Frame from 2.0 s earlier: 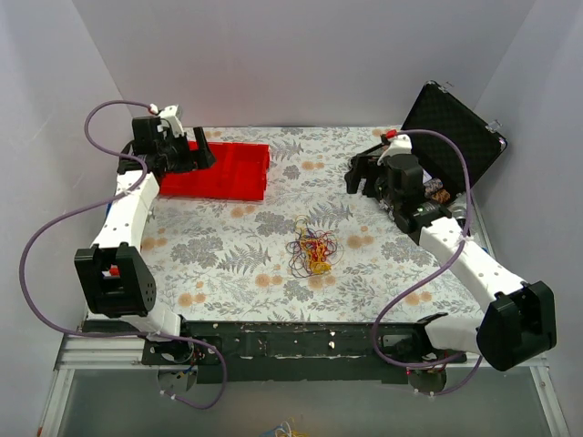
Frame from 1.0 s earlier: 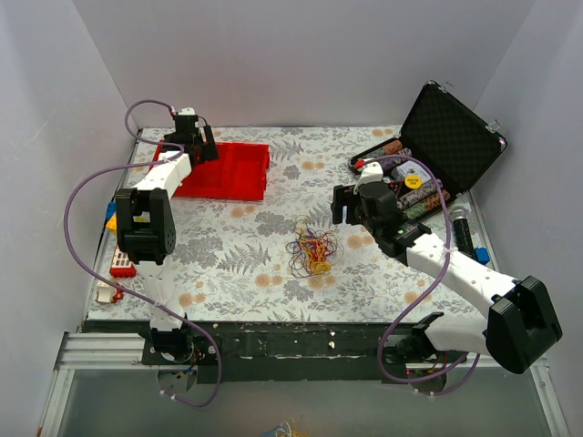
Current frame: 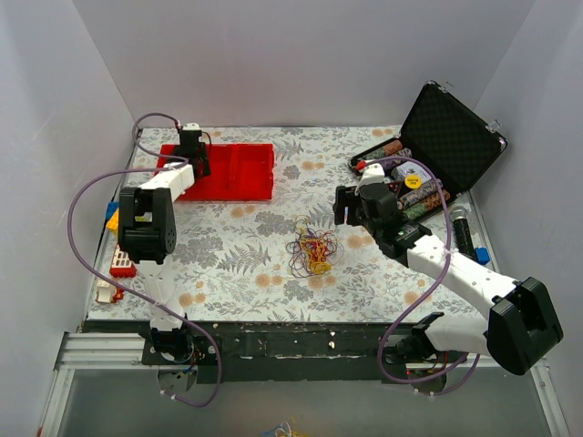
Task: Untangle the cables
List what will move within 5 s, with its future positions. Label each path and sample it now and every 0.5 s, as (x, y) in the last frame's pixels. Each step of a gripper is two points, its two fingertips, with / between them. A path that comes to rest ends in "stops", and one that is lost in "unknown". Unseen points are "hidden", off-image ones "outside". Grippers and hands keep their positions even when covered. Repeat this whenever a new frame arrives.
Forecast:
red three-compartment tray: (215, 172) (254, 183) (275, 195) (284, 200) stops
orange-yellow cable: (312, 247) (312, 247) (313, 248) (314, 252) (312, 258) (308, 269) stops
red cable: (314, 249) (314, 249) (315, 251) (316, 253) (312, 259) (307, 269) stops
purple cable: (309, 251) (309, 251) (309, 252) (309, 254) (306, 259) (303, 265) stops
bright yellow cable: (319, 265) (319, 265) (319, 266) (320, 268) (316, 276) (310, 288) stops
robot's left gripper: (191, 173)/(202, 172) (233, 202)/(244, 201) (251, 212)/(263, 213) (253, 211)/(278, 217) (252, 202)/(281, 211) (269, 213)/(293, 228) (277, 204)/(299, 220) (257, 209)/(280, 220) (250, 206)/(274, 216) (300, 216)/(319, 234) (309, 239)/(323, 253)
robot's right gripper: (334, 206)/(358, 202) (338, 211)/(361, 208) (336, 209)/(358, 205) (332, 243)/(352, 238) (317, 259)/(326, 256) (320, 278)/(332, 273) (326, 265)/(341, 258) (330, 264)/(345, 257) (328, 262)/(342, 256) (333, 256)/(347, 250) (342, 256)/(355, 252)

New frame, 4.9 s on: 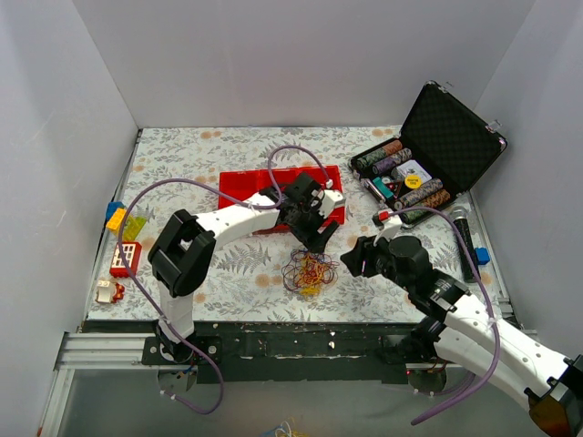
orange-yellow cable: (310, 269) (310, 268) (310, 258) (311, 246) (312, 244) (318, 222) (312, 197) (282, 160) (257, 138) (267, 153) (255, 158)
red cable: (310, 269) (310, 269) (313, 264) (317, 256) (318, 257) (321, 257) (322, 262) (324, 273) (324, 281) (316, 279) (313, 278)
purple cable: (305, 267) (305, 266) (310, 260) (316, 252) stops
bright yellow cable: (310, 287) (310, 287) (307, 276) (303, 261) (302, 261) (304, 259) (306, 265) (307, 276) stops
robot's left gripper: (308, 237)/(323, 253) (318, 250)/(319, 251) (325, 227)/(326, 229) (323, 222)/(324, 223) (323, 219)/(324, 220) (326, 211)/(327, 212) (320, 153)/(322, 155) (272, 68)/(275, 70) (194, 7)/(198, 9) (232, 44)/(236, 45) (239, 82)/(242, 82)
robot's right gripper: (342, 256)/(355, 251) (345, 256)/(355, 253) (339, 256)/(356, 250) (320, 235)/(340, 221) (305, 231)/(317, 219) (296, 233)/(304, 225) (297, 250)/(305, 243) (300, 273)/(310, 265) (307, 283)/(318, 276) (305, 255)/(315, 246) (311, 263)/(320, 255)

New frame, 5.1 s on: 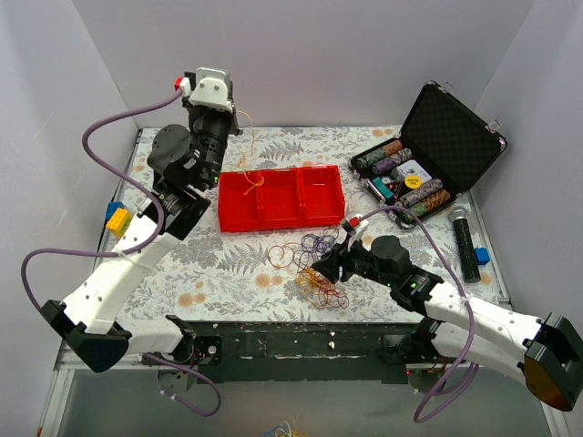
orange-yellow cable: (249, 157) (242, 174) (239, 158) (247, 140) (252, 158) (241, 137) (242, 181) (241, 199) (240, 204) stops
robot's left gripper: (228, 81)/(231, 81) (229, 102)/(232, 102) (221, 72)/(224, 72) (218, 72)/(220, 72) (223, 84)/(226, 84) (217, 66)/(219, 67) (229, 111)/(231, 111) (226, 141)/(228, 142) (237, 162)/(239, 163) (232, 179)/(233, 180) (237, 176)/(240, 178)
robot's right gripper: (312, 264)/(320, 256) (313, 264)/(321, 257) (315, 266)/(322, 259) (316, 265)/(323, 259) (318, 266)/(325, 261) (318, 266)/(324, 262) (319, 268)/(325, 263) stops

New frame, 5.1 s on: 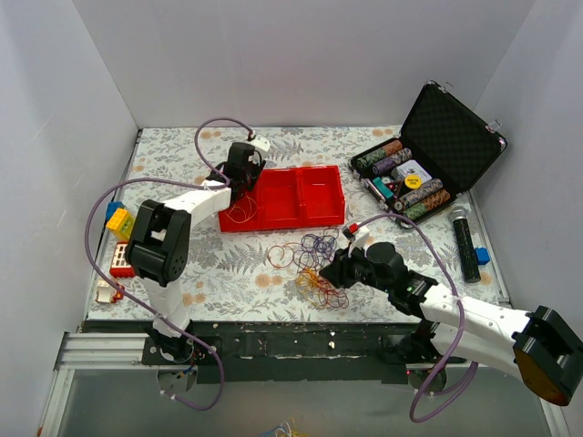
red cable: (313, 278) (313, 278) (313, 278) (313, 278) (311, 275) (309, 269) (312, 245) (307, 173) (260, 101) (225, 104) (280, 129)
robot's left gripper: (235, 172)/(247, 178) (234, 167)/(253, 177) (287, 224)/(300, 245) (289, 232)/(297, 247) (292, 241)/(293, 243) (301, 228)/(302, 231) (312, 197)/(313, 199) (312, 114)/(313, 117) outside/(248, 2) outside (270, 60)/(274, 62)
robot's right gripper: (319, 271)/(325, 267) (319, 270)/(326, 266) (325, 263)/(332, 259) (328, 263)/(335, 259) (327, 258)/(337, 253) (308, 248)/(326, 231) (298, 252)/(311, 241) (309, 279)/(320, 271) (314, 287)/(325, 280) (314, 288)/(327, 280) (317, 284)/(329, 277)

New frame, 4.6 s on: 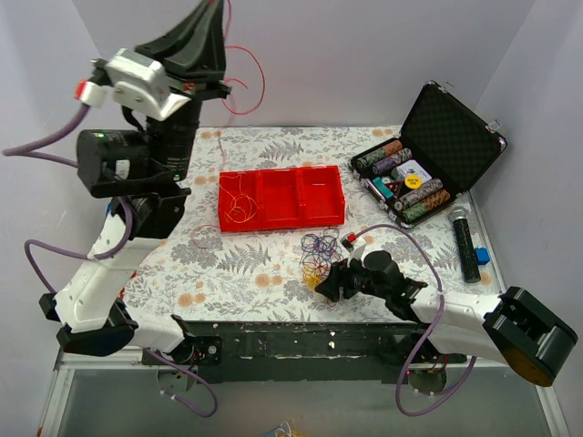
red cable: (228, 114) (298, 134) (292, 142) (285, 149) (280, 152) (279, 142) (274, 133) (273, 146) (277, 167) (279, 182) (281, 194)
robot's left gripper: outside (276, 71)/(280, 73) (288, 83)/(291, 84) (257, 90)/(260, 91) (273, 93)/(275, 94) (272, 83)/(274, 84) (256, 42)/(259, 42) (268, 77)/(271, 78) (272, 106)/(274, 107) (282, 131)/(284, 132) (292, 157)/(293, 159)
robot's right gripper: (315, 287)/(327, 280) (318, 284)/(329, 276) (320, 283)/(332, 276) (322, 283)/(333, 276) (325, 286)/(336, 279) stops

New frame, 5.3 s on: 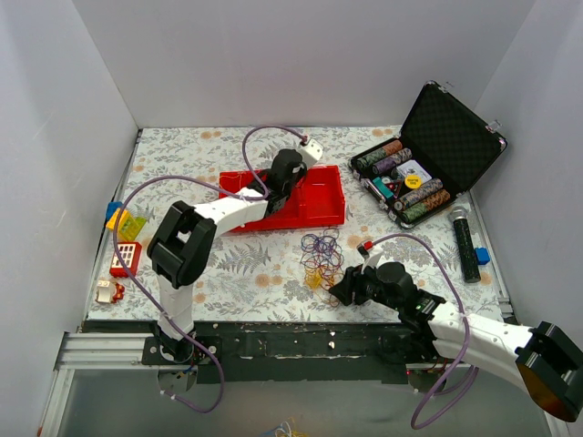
purple cable: (321, 249) (321, 249) (321, 249) (321, 249) (321, 249) (321, 249) (321, 249) (321, 248) (321, 247) (321, 240) (324, 232)
robot's left gripper: (286, 167)/(287, 168) (278, 177)/(293, 189) (280, 158)/(305, 181) (305, 232)/(313, 263) (315, 239)/(314, 266) (321, 251)/(320, 258) (320, 250)/(318, 267) (319, 256)/(318, 258) (330, 234)/(330, 237) (341, 208)/(341, 210) (351, 183)/(351, 185)
robot's right gripper: (329, 289)/(340, 283) (329, 280)/(340, 275) (331, 271)/(343, 265) (338, 267)/(351, 262) (341, 265)/(354, 260) (342, 263)/(354, 259) (343, 262)/(354, 258) (343, 262)/(355, 258) (333, 258)/(354, 246) (317, 253)/(335, 234) (310, 254)/(325, 242)

